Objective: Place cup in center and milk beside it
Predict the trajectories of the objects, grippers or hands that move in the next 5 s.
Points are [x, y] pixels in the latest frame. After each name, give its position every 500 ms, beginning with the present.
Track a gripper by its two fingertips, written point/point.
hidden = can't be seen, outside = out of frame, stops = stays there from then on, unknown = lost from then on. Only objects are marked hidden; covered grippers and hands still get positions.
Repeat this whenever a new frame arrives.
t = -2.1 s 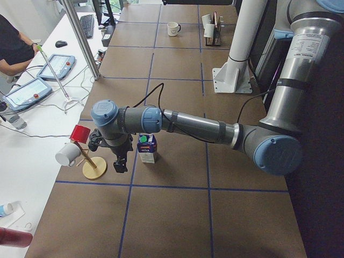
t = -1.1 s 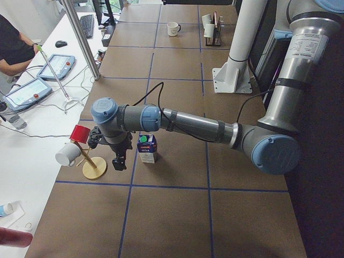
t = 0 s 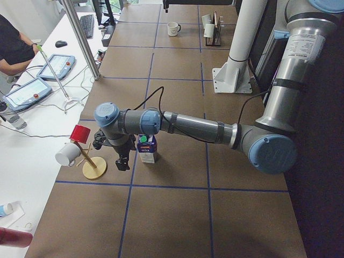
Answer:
white mug with dark handle: [174, 29] [174, 29] [174, 29] [174, 30] [173, 31] [169, 46] [158, 67] [155, 74] stops
robot's left gripper: [128, 169]/[134, 151] [128, 166]/[133, 148] [128, 166]/[133, 148] [128, 165]/[133, 148] [128, 165]/[133, 148] [129, 164]/[133, 147] [129, 164]/[133, 146] [129, 164]/[133, 146] [129, 162]/[133, 144] [131, 144]/[135, 128] [139, 143]/[142, 129]
robot's right gripper: [168, 15]/[166, 12] [168, 22]/[168, 18] [171, 26]/[171, 22] [173, 29]/[173, 25] [173, 30]/[173, 29] [169, 45]/[169, 45] [157, 67]/[157, 67] [156, 72]/[156, 72] [154, 69]/[156, 66] [151, 42]/[155, 41] [153, 39]/[156, 38]

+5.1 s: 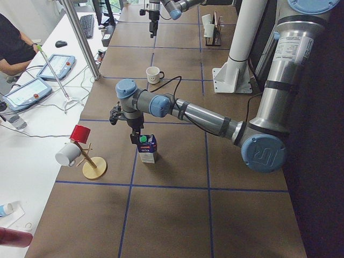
blue and white milk carton: [147, 149] [147, 148] [146, 141] [143, 118] [147, 102] [152, 88] [155, 79] stops
robot's left gripper: [139, 144]/[142, 130] [142, 146]/[145, 132] [146, 147]/[149, 137] [142, 119]/[144, 113] [154, 79]/[153, 74] [155, 77]/[154, 73] [154, 78]/[154, 73] [148, 69]/[148, 59] [139, 81]/[142, 70] [125, 124]/[133, 110] [111, 174]/[122, 155]
robot's right gripper: [153, 39]/[156, 38] [153, 39]/[156, 37] [154, 39]/[157, 37] [155, 37]/[157, 36] [155, 35]/[157, 34] [155, 35]/[158, 33] [155, 35]/[158, 33] [155, 35]/[158, 33] [153, 23]/[155, 22] [156, 6]/[155, 2] [162, 2]/outside

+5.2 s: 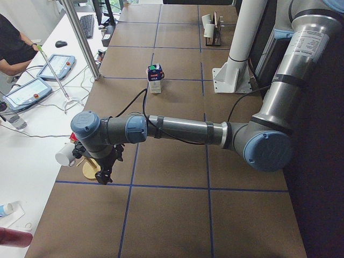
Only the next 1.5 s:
robot's left gripper: [111, 181]/[121, 162] [113, 181]/[121, 161] [124, 181]/[131, 162] [125, 182]/[132, 162]

